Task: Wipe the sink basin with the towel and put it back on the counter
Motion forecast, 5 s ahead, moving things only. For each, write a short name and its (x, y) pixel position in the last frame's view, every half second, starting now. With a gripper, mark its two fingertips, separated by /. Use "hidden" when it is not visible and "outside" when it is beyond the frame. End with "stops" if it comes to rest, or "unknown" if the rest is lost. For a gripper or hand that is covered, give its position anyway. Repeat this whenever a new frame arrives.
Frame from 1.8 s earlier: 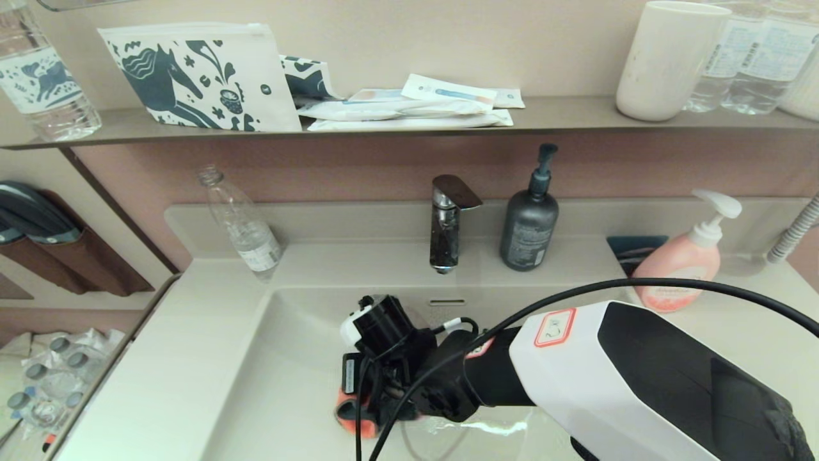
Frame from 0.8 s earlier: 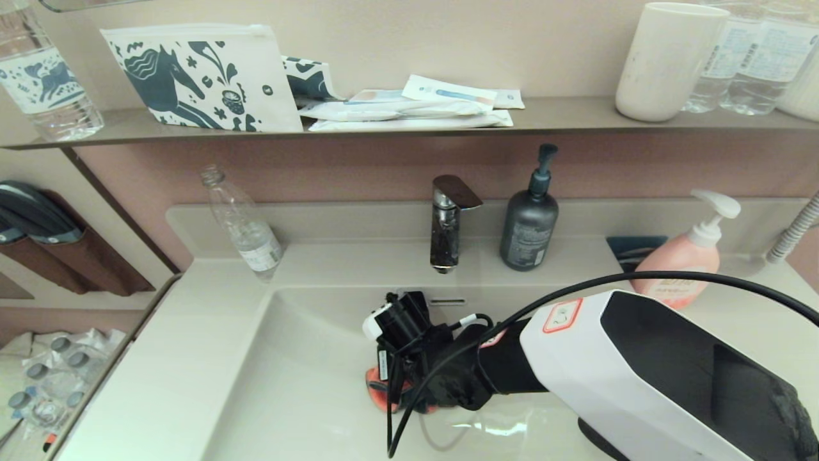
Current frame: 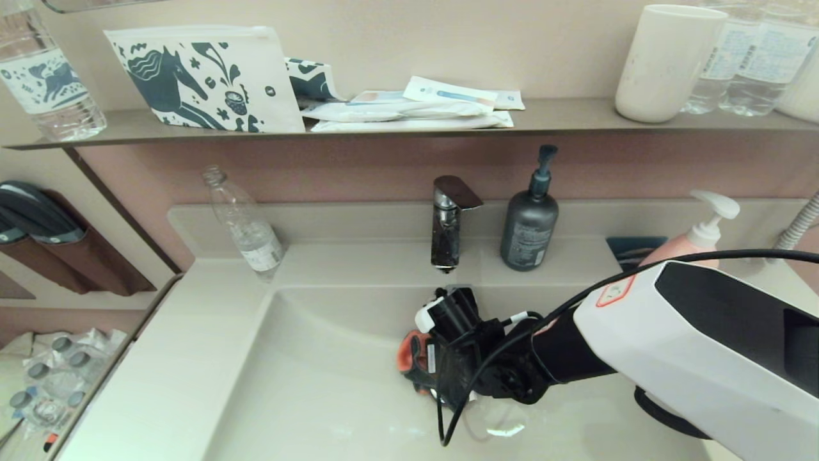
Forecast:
orange and gray towel: (436, 366) (465, 360) (495, 366) (526, 374) (539, 378) (558, 393) (545, 386) (524, 375) (509, 369) (515, 382) (545, 426)
robot's right gripper: (457, 353)/(458, 353) (485, 358)/(486, 357) (518, 361)/(518, 361) (552, 366)/(553, 366) (569, 373)/(570, 373) (580, 388)/(581, 388) (539, 348)/(540, 348) (530, 328)/(531, 328) (499, 323)/(499, 324) (512, 346)/(513, 346) (556, 404)/(557, 404)

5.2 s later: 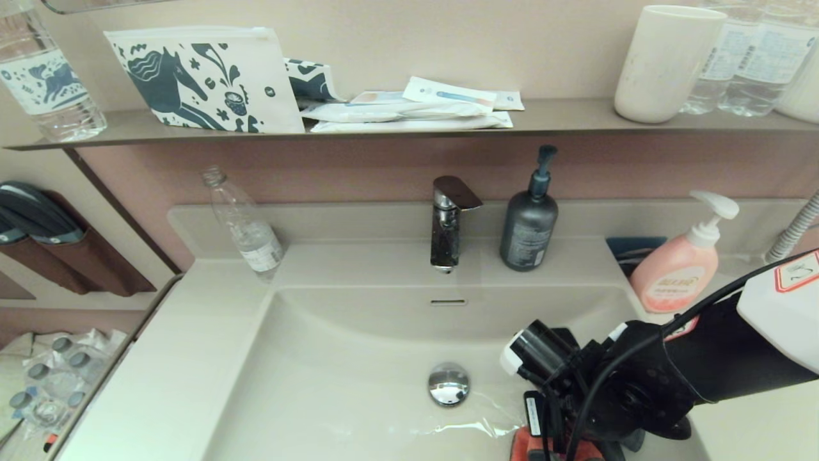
orange and gray towel: (559, 449) hidden hidden (394, 449) (402, 415) (426, 392) (452, 371) (518, 380) (566, 411) hidden hidden
robot's right gripper: (558, 423)/(559, 423) (497, 455)/(498, 454) (427, 435)/(428, 435) (384, 399)/(385, 399) (397, 361)/(398, 361) (423, 350)/(424, 350) (465, 349)/(466, 349) (520, 352)/(521, 352) (571, 395)/(572, 395) (580, 453)/(581, 453) outside

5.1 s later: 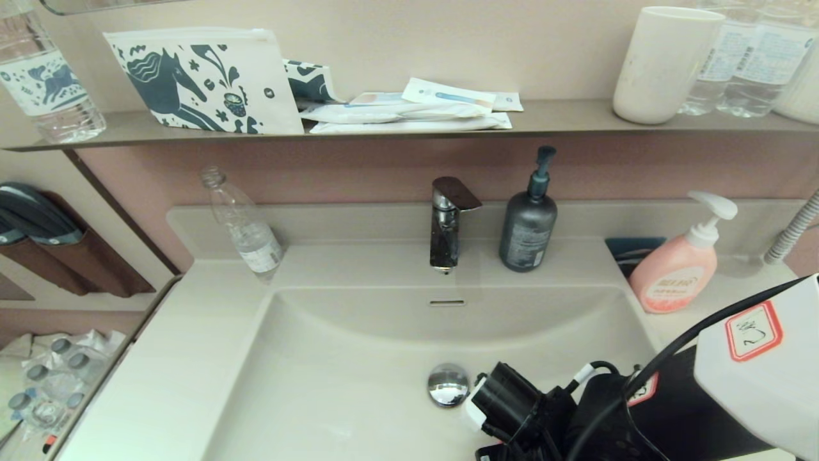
orange and gray towel: hidden hidden (401, 458) (388, 443) (372, 423) (382, 402) (397, 382) (440, 385) (483, 389) (523, 410) (562, 443)
robot's right gripper: outside (442, 459)/(443, 459) (398, 434)/(399, 433) (375, 400)/(376, 400) (380, 370)/(380, 370) (401, 351)/(402, 351) (428, 347)/(429, 347) (461, 345)/(462, 345) (503, 363)/(504, 362) (554, 402)/(555, 401) (597, 443)/(598, 442)

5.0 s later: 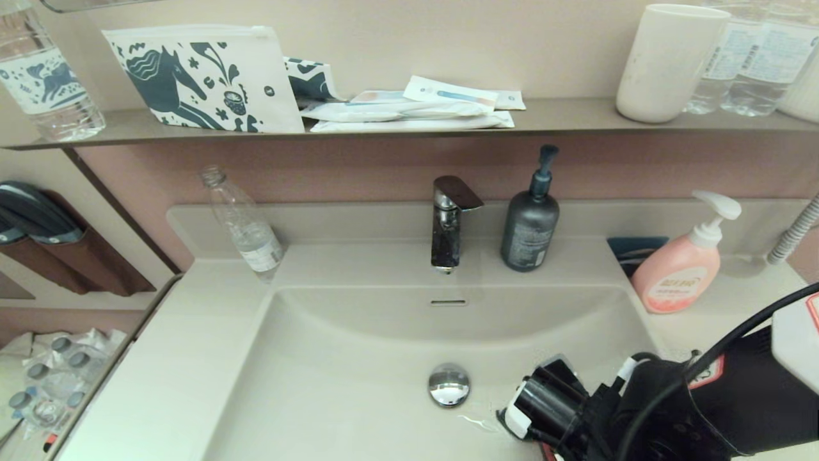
orange and gray towel: (562, 443) (609, 456) (691, 448) (768, 425) (782, 383) (774, 333) (753, 341) (737, 345) stops
robot's right gripper: (597, 443)/(598, 442) (648, 431)/(649, 430) (737, 408)/(739, 408) outside outside outside (768, 295)/(770, 295) (750, 300)/(751, 300) (734, 295)/(780, 303) (737, 300)/(811, 314) (761, 373)/outside

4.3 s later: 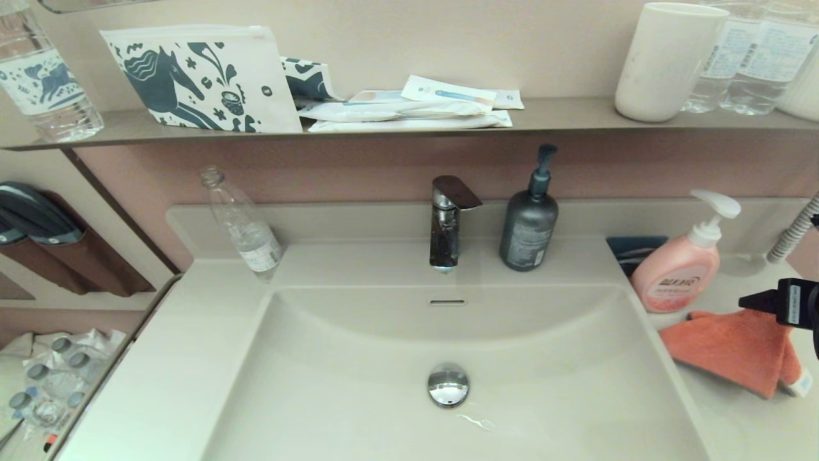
robot's right gripper: (735, 296)/(802, 308) (749, 338)/outside (786, 370)/outside outside outside outside outside outside outside outside outside

